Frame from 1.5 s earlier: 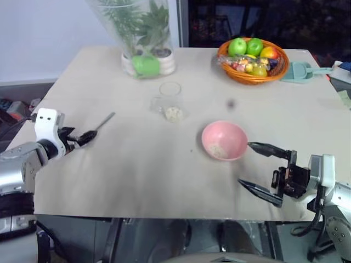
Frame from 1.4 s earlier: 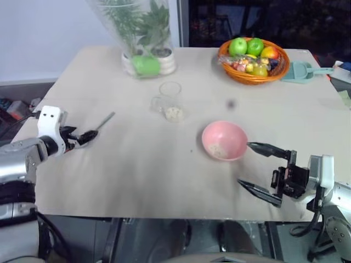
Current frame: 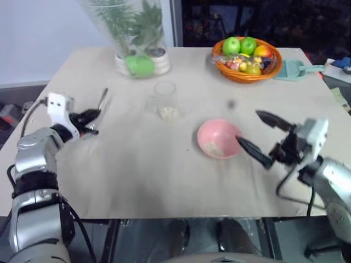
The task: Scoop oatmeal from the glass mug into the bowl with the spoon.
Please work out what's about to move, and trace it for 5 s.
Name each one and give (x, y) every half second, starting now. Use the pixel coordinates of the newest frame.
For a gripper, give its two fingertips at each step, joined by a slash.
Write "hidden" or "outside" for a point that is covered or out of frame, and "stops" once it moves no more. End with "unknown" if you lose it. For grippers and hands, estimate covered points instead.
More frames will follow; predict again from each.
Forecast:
metal spoon: (98, 111) (118, 87) (148, 83) (179, 78) (187, 78) (197, 77) (205, 76) (204, 73) (204, 64) (200, 58) (192, 59)
clear glass mug: (163, 101) (162, 101) (161, 101) (160, 101) (160, 101) (160, 101) (160, 101) (160, 100) (164, 95) (169, 95) (168, 93)
left gripper: (99, 109)/(101, 111) (119, 84)/(122, 87) (150, 79)/(152, 83) (180, 75)/(183, 79) (165, 83)/(172, 87) (146, 93)/(159, 95) (133, 100)/(148, 101) (145, 94)/(148, 95) (147, 81)/(150, 83) (153, 76)/(156, 78) (151, 75)/(154, 77)
right gripper: (235, 136)/(256, 111) (220, 98)/(237, 81) (201, 76)/(212, 66) (182, 54)/(186, 51) (198, 53)/(201, 49) (216, 51)/(217, 47) (231, 49)/(231, 45) (228, 47)/(227, 42) (216, 40)/(216, 35) (207, 35)/(207, 30) (196, 35)/(197, 30)

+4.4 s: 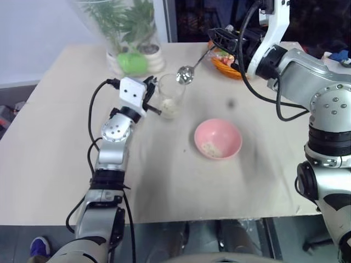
metal spoon: (202, 58) (194, 59) (193, 72) (197, 80) (206, 83) (217, 90) (227, 91) (239, 91) (246, 92) (243, 105) (240, 119)
clear glass mug: (169, 95) (169, 93) (173, 96) (178, 99) (183, 103) (189, 106) (195, 106) (199, 106) (201, 105) (199, 105) (196, 105)
left gripper: (153, 76)/(156, 78) (152, 75)/(154, 77) (156, 77)/(160, 79) (162, 79)/(166, 82) (169, 84)/(172, 87) (177, 86)/(180, 89) (184, 85)/(186, 89) (189, 84)/(191, 87) (191, 83)/(194, 86) (188, 83)/(191, 86) (185, 83)/(188, 86)
right gripper: (209, 35)/(209, 30) (198, 35)/(199, 30) (196, 52)/(197, 48) (204, 58)/(206, 54) (221, 61)/(222, 57) (235, 70)/(235, 66) (250, 72)/(250, 67) (264, 74)/(264, 70) (274, 76)/(273, 71) (257, 89)/(258, 85) (240, 102)/(243, 99)

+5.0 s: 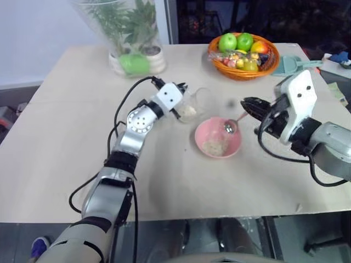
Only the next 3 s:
metal spoon: (240, 119) (230, 91) (203, 102) (157, 104) (150, 107) (153, 110) (157, 111)
clear glass mug: (196, 105) (192, 108) (194, 106) (149, 108) (143, 112) (146, 115) (149, 116)
left gripper: (185, 83)/(188, 86) (182, 88)/(184, 91) (179, 84)/(182, 88) (133, 99)/(137, 101) (126, 104)/(131, 107) (124, 106)/(136, 111) (119, 109)/(140, 115)
right gripper: (240, 102)/(243, 99) (240, 72)/(243, 67) (206, 82)/(211, 77) (201, 130)/(211, 99) (225, 153)/(236, 119) (230, 151)/(245, 117) (231, 155)/(246, 122)

